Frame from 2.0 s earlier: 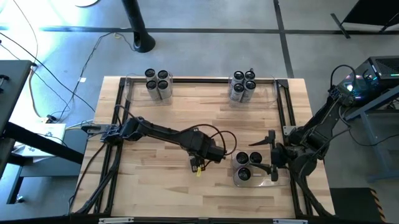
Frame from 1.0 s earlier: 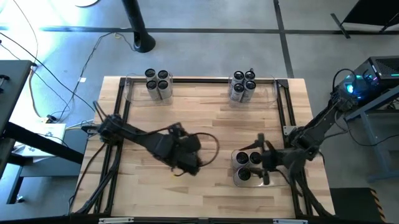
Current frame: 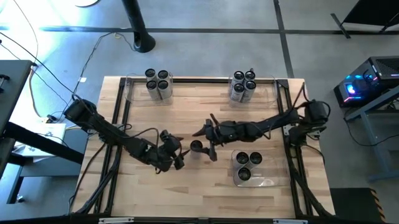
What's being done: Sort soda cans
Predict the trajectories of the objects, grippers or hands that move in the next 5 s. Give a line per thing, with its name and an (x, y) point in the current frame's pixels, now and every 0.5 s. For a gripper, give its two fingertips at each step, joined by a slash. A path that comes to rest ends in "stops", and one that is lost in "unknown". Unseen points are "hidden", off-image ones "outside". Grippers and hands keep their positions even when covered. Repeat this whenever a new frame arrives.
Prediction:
silver soda can: (196, 149) (197, 149) (198, 148) (202, 143) (213, 143) (254, 162) (276, 173) (269, 172) (262, 172) (261, 172) (257, 173)
robot's right gripper: (194, 150)/(193, 136) (193, 152)/(192, 139) (195, 152)/(194, 139) (196, 158)/(194, 146) (207, 141)/(208, 129) (268, 156)/(262, 143) (278, 183)/(270, 170) (266, 177)/(264, 164) (259, 176)/(261, 165) (256, 176)/(259, 165) (253, 176)/(256, 166)

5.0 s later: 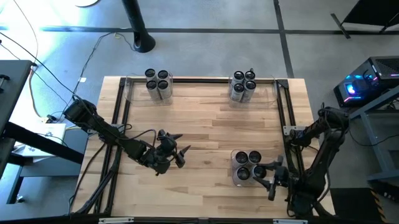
silver soda can: (152, 80) (152, 80) (152, 80) (152, 80) (152, 80) (152, 80) (152, 80) (152, 80) (152, 80) (155, 80) (165, 83)
silver soda can: (165, 81) (165, 81) (165, 81) (165, 81) (165, 81) (165, 81) (165, 81) (165, 81) (165, 81) (167, 82) (177, 87)
silver soda can: (153, 90) (153, 90) (153, 90) (153, 90) (153, 90) (153, 90) (153, 90) (153, 90) (154, 90) (156, 91) (163, 94)
silver soda can: (165, 90) (165, 90) (165, 90) (165, 90) (165, 90) (165, 90) (165, 90) hidden (165, 90) (167, 92) (172, 95)
clear plastic bin: (148, 90) (148, 90) (148, 90) (148, 90) (148, 90) (148, 90) (148, 90) (148, 90) (149, 90) (151, 90) (160, 91)
robot's left gripper: (183, 135)/(191, 145) (183, 135)/(191, 145) (183, 135)/(191, 145) (183, 135)/(191, 145) (183, 135)/(191, 145) (183, 135)/(191, 145) (188, 110)/(196, 117) (175, 92)/(183, 96) (172, 89)/(179, 92) (174, 91)/(178, 93) (182, 98)/(185, 101)
robot's right gripper: (253, 176)/(256, 166) (249, 176)/(253, 166) (248, 177)/(253, 164) (249, 177)/(254, 163) (249, 178)/(253, 164) (254, 197)/(247, 180) (231, 162)/(233, 144) stops

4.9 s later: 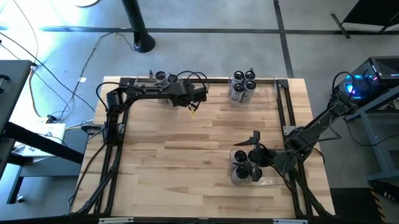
silver soda can: (162, 82) (176, 87) (187, 92) (196, 97) (195, 102) (197, 106) stops
silver soda can: (174, 85) (186, 93) (195, 101) (198, 107) (197, 112) (198, 115) stops
silver soda can: (161, 93) (171, 97) (179, 101) (184, 102) (183, 106) stops
silver soda can: (172, 95) hidden hidden (187, 113) (186, 116) (186, 119) stops
clear plastic bin: (157, 91) (169, 94) (179, 98) (185, 101) (186, 103) (188, 105) stops
robot's left gripper: (179, 97)/(183, 99) (188, 106)/(190, 108) (192, 115)/(192, 116) (188, 120)/(188, 121) (188, 123)/(188, 124) (189, 127)/(189, 128) (187, 125)/(188, 132) (186, 122)/(189, 129) (167, 130)/(172, 134) (161, 129)/(164, 130) (166, 131)/(169, 133)
robot's right gripper: (233, 162)/(233, 146) (233, 162)/(233, 146) (233, 164)/(233, 148) (233, 164)/(233, 148) (233, 164)/(233, 148) (233, 164)/(233, 148) (233, 164)/(233, 148) (222, 163)/(221, 147) (203, 142)/(202, 133) (204, 118)/(204, 118) (204, 119)/(204, 119)

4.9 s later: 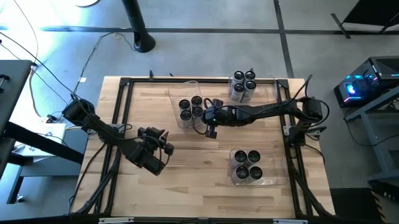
silver soda can: (196, 106) (196, 106) (192, 105) (187, 104) (182, 103) (181, 100) stops
silver soda can: (198, 116) (198, 116) (192, 115) (186, 114) (180, 113) (178, 109) stops
silver soda can: (185, 109) (185, 109) (180, 107) (175, 106) (170, 104) (170, 100) stops
silver soda can: (186, 119) (186, 119) (180, 118) (174, 116) (168, 114) (166, 109) stops
clear plastic bin: (189, 105) (189, 105) (184, 104) (179, 102) (175, 101) (175, 98) stops
robot's left gripper: (165, 130)/(168, 132) (167, 131)/(170, 133) (167, 134)/(170, 136) (170, 133)/(172, 135) (169, 127)/(170, 127) (164, 122)/(164, 122) (161, 119)/(161, 119) (161, 118)/(161, 118) (174, 130)/(174, 130) stops
robot's right gripper: (204, 118)/(204, 118) (212, 115)/(212, 115) (210, 121)/(210, 121) (200, 124)/(200, 124) (193, 120)/(193, 120) (193, 121)/(193, 121) (204, 121)/(204, 121) (229, 131)/(229, 131) (258, 131)/(259, 131) (258, 141)/(261, 134) (257, 135)/(263, 126)

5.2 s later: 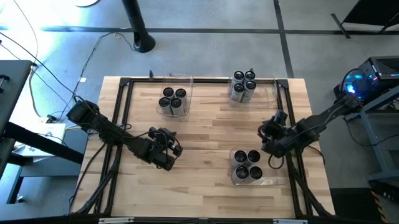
silver soda can: (254, 174) (254, 174) (251, 174) (239, 170) (227, 167) (222, 165) (222, 165) (220, 162) (217, 157) (214, 153) (214, 153)
silver soda can: (239, 159) (239, 159) (236, 159) (224, 157) (211, 156) (205, 155) (204, 155) (202, 155) (198, 156) stops
silver soda can: (252, 159) (252, 159) (249, 159) (236, 156) (223, 153) (216, 152) (216, 151) (212, 150) (207, 147) (202, 146) (202, 146)
silver soda can: (240, 174) (240, 174) (238, 174) (226, 172) (214, 170) (210, 169) (209, 169) (209, 168) (209, 166) stops
clear plastic bin: (257, 167) (257, 167) (255, 166) (243, 162) (231, 159) (224, 157) (223, 156) (220, 153) (214, 148) (210, 145) (210, 145)
robot's left gripper: (176, 133)/(176, 133) (178, 134)/(178, 134) (179, 134)/(179, 134) (179, 134)/(179, 134) (181, 136)/(181, 136) (181, 137)/(181, 137) (181, 138)/(181, 138) (183, 137)/(183, 137) (194, 152)/(194, 152) (190, 178)/(190, 178) (197, 173)/(197, 173)
robot's right gripper: (258, 134)/(262, 123) (270, 152)/(271, 142) (270, 150)/(271, 146) (261, 146)/(261, 145) (240, 141)/(239, 140) (229, 138)/(228, 133) (238, 140)/(237, 132) (256, 181)/(256, 181) (240, 157)/(240, 157) (229, 131)/(229, 131) (234, 152)/(234, 152)

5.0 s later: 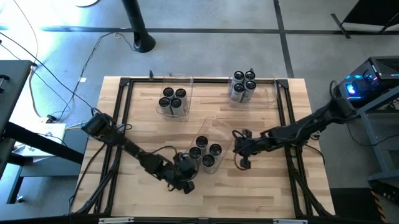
silver soda can: (214, 153) (213, 134) (213, 123) (212, 111) (212, 107) (212, 106) (203, 103) stops
silver soda can: (195, 156) (195, 140) (195, 129) (196, 118) (197, 115) (197, 114) (190, 113) stops
silver soda can: (202, 146) (200, 129) (200, 119) (199, 108) (199, 105) (199, 104) (191, 103) stops
silver soda can: (208, 164) (208, 145) (209, 133) (209, 121) (209, 117) (209, 115) (203, 112) stops
silver soda can: (181, 99) (181, 99) (181, 99) (180, 98) (180, 98) (180, 98) (171, 96) stops
silver soda can: (177, 108) (177, 108) (176, 107) (175, 107) (175, 107) (175, 107) (167, 105) stops
silver soda can: (170, 98) (170, 98) (169, 98) (168, 97) (168, 97) (168, 97) (159, 96) stops
silver soda can: (166, 106) (166, 106) (165, 106) (164, 106) (163, 106) (163, 106) (156, 106) stops
silver soda can: (248, 82) (248, 82) (248, 82) (248, 82) (248, 82) (248, 82) (246, 82) (246, 82) (246, 82) (246, 83) (246, 90)
silver soda can: (237, 93) (237, 93) (237, 93) (237, 93) (237, 93) (237, 93) (232, 91) (232, 91) (232, 91) (232, 91) (228, 96)
silver soda can: (248, 91) (248, 91) (248, 91) (248, 91) (248, 91) (248, 91) (244, 91) (244, 91) (244, 91) (243, 92) (239, 98)
clear plastic bin: (210, 145) (208, 128) (207, 117) (206, 106) (206, 102) (206, 101) (195, 99) stops
clear plastic bin: (175, 97) (175, 97) (174, 97) (173, 97) (173, 96) (173, 96) (164, 95) stops
clear plastic bin: (252, 91) (252, 91) (252, 91) (252, 91) (252, 91) (252, 91) (249, 93) (249, 93) (249, 93) (249, 93) (245, 101)
robot's left gripper: (197, 173)/(197, 173) (200, 153)/(200, 153) (202, 138)/(202, 138) (203, 127)/(203, 127) (203, 124)/(203, 124) (195, 132)/(195, 132) (190, 135)/(190, 135) stops
robot's right gripper: (234, 152)/(234, 152) (224, 133)/(224, 133) (221, 116)/(221, 116) (225, 109)/(225, 109) (227, 119)/(227, 119) (220, 112)/(220, 112) (211, 106)/(211, 106) (217, 107)/(217, 107) (244, 110)/(245, 106) (244, 110)/(246, 104) (241, 117)/(241, 115)

